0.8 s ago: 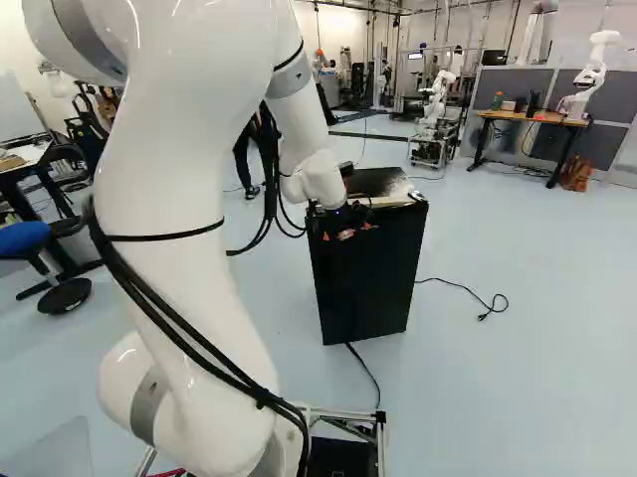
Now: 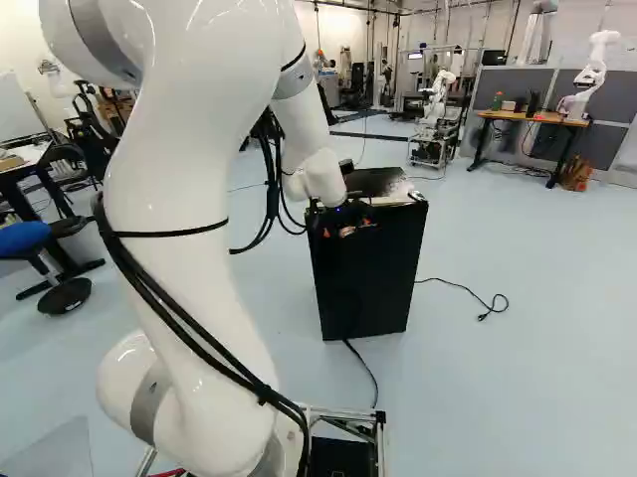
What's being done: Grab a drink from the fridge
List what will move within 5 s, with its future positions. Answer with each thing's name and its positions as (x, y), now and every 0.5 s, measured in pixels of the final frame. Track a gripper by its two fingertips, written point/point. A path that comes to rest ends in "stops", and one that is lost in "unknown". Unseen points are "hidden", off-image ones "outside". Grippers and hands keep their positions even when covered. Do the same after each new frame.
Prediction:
black robot gripper: (326, 233)/(366, 222) (325, 228)/(364, 218) (324, 226)/(363, 216) (324, 225)/(363, 214) (323, 225)/(360, 215) (320, 227)/(357, 218) (313, 219)/(350, 209) (313, 195)/(349, 190) (314, 187)/(350, 184) (317, 186)/(352, 185) (321, 185)/(356, 184)

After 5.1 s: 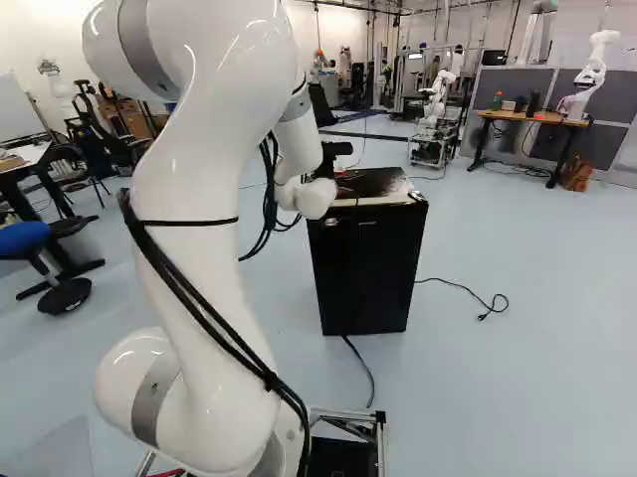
red soda can: (340, 183) (340, 183) (340, 183) (340, 181) (340, 177) (339, 166) (337, 162) (334, 163) (328, 166) (317, 177) (306, 195)
black robot gripper: (322, 185)/(357, 184) (326, 184)/(358, 183) (330, 184)/(353, 183) (330, 182)/(350, 181) (330, 178)/(349, 177) (330, 167)/(349, 166) (328, 164)/(347, 163) (325, 165)/(344, 164) (319, 169)/(338, 169) (307, 180)/(328, 180) (295, 198)/(317, 198)

